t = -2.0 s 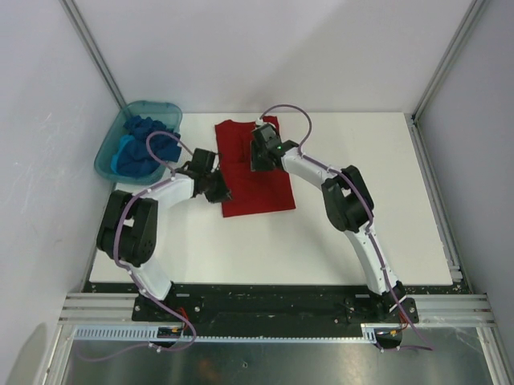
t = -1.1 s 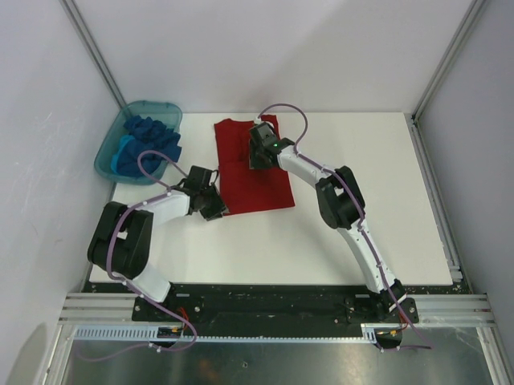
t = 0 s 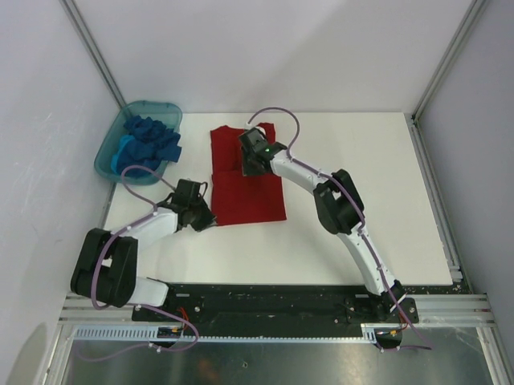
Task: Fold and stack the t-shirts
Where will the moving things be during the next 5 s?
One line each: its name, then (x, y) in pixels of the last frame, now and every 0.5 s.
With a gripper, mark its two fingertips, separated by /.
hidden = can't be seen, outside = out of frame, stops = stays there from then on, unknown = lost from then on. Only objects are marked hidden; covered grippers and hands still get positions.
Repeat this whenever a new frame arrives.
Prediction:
red t-shirt: (247, 176) (245, 177) (243, 178) (243, 178) (243, 178) (243, 178) (243, 180) (247, 187) (248, 181) (248, 169) (249, 166)
robot's left gripper: (216, 222)/(216, 222) (212, 223)/(212, 223) (212, 225)/(212, 225) (212, 225)/(212, 225) (212, 225)/(212, 225) (212, 226)/(212, 226) (212, 227)/(212, 227) (213, 228)/(213, 228) (209, 210)/(209, 210) (212, 142)/(212, 142) (223, 146)/(223, 146)
robot's right gripper: (247, 173)/(252, 173) (245, 175)/(254, 174) (267, 167)/(277, 168) (288, 215)/(296, 216) (280, 219)/(288, 220) (277, 222)/(284, 223) (282, 223)/(282, 223) (285, 226)/(285, 226) (288, 205)/(288, 205) (271, 139)/(271, 139) (275, 144)/(275, 144)

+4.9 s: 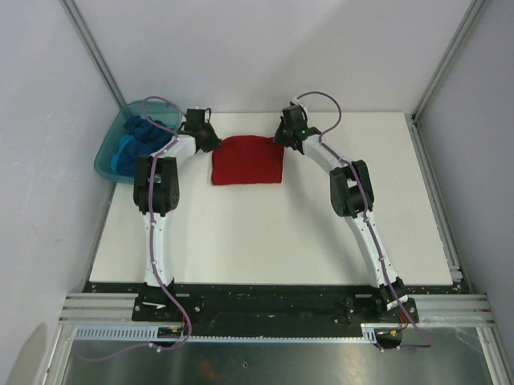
red t-shirt: (247, 160) (253, 181) (258, 202) (262, 198) (264, 191) (265, 187) (266, 186) (267, 184) (264, 181) (264, 179) (265, 177)
robot's left gripper: (221, 145)/(221, 145) (225, 178)/(225, 178) (221, 195)/(221, 195) (225, 188)/(225, 188) (230, 174)/(230, 174) (229, 166)/(229, 166) (236, 162)/(236, 162) (234, 164)/(234, 164) (226, 160)/(226, 160) (226, 163)/(226, 163) (228, 158)/(228, 158)
robot's right gripper: (275, 141)/(275, 141) (275, 157)/(275, 157) (277, 175)/(277, 175) (285, 167)/(285, 167) (291, 163)/(291, 163) (292, 153)/(292, 153) (301, 159)/(301, 159) (300, 158)/(300, 158) (296, 148)/(296, 148) (295, 150)/(295, 150) (298, 145)/(298, 145)

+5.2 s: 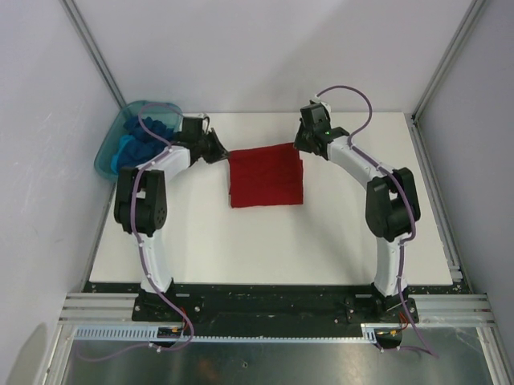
red t-shirt: (266, 176) (267, 176) (267, 177) (267, 178) (267, 178) (267, 178) (267, 178) (282, 183) (324, 202) (357, 218) (368, 225)
robot's left gripper: (230, 155)/(230, 155) (224, 156)/(233, 151) (260, 178)/(260, 178) (268, 193)/(268, 193) (265, 189)/(268, 188) (257, 181)/(260, 180) (251, 183)/(254, 182) (246, 191)/(248, 190) (245, 201)/(247, 200) stops
robot's right gripper: (299, 145)/(299, 145) (303, 141)/(312, 144) (291, 181)/(294, 182) (294, 195)/(296, 196) (303, 172)/(314, 177) (295, 161)/(306, 165) (298, 163)/(302, 164) (317, 177)/(317, 177) (364, 214)/(364, 214) (410, 251)/(410, 251) (405, 234)/(410, 253)

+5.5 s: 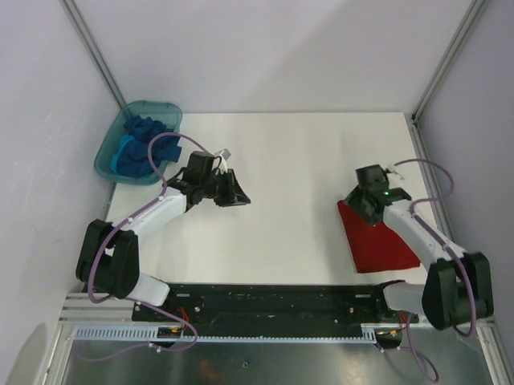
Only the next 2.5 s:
red t-shirt: (378, 233) (378, 233) (383, 234) (389, 237) stops
robot's left gripper: (247, 202)/(250, 202) (247, 202)/(249, 202) (247, 202)/(249, 202) (247, 202)/(249, 202) (241, 201)/(245, 199) (217, 188)/(240, 185)
robot's right gripper: (350, 205)/(364, 217) (322, 216)/(338, 224) (332, 217)/(348, 225) (343, 216)/(359, 224) (321, 193)/(338, 201) (308, 163)/(332, 173)

